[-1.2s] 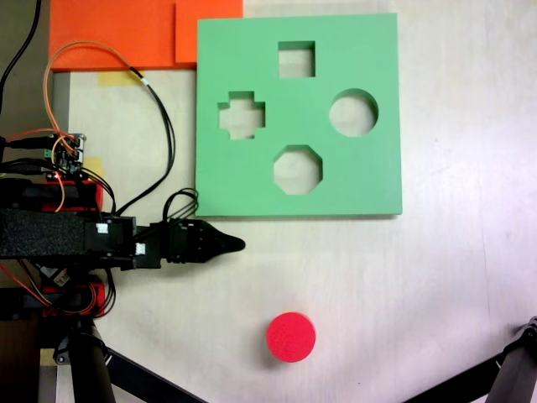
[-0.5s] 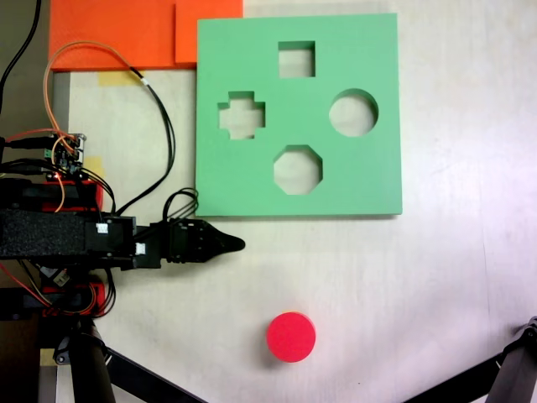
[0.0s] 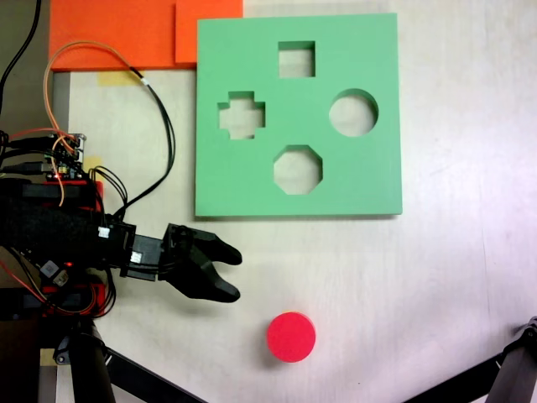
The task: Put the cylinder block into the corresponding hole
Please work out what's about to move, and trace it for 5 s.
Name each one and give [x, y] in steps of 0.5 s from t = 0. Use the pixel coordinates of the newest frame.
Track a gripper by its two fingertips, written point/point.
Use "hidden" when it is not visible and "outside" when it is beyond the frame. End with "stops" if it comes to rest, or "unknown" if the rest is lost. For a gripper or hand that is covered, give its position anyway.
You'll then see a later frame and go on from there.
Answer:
red cylinder block: [291, 337] [291, 337] [291, 337] [291, 337] [291, 337] [293, 332] [318, 266] [356, 144] [357, 98] [359, 101] [355, 107]
gripper: [246, 286]/[241, 261] [234, 315]/[245, 268] [218, 343]/[240, 285] [258, 382]/[288, 315] [288, 392]/[316, 327] [296, 374]/[315, 330] [322, 333]/[333, 281] [384, 146]/[362, 105] [386, 117]/[359, 85] [397, 111]/[371, 80] [391, 136]/[351, 91]

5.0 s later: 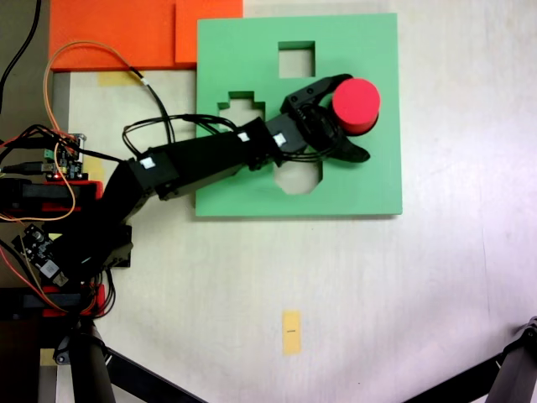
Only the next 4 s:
gripper: [391, 136]/[351, 91] [366, 138]/[326, 83] [297, 206]/[278, 210] [253, 222]/[230, 227] [246, 244]/[223, 238] [245, 257]/[224, 248] [246, 243]/[223, 238] [246, 235]/[222, 231] [243, 217]/[222, 233]

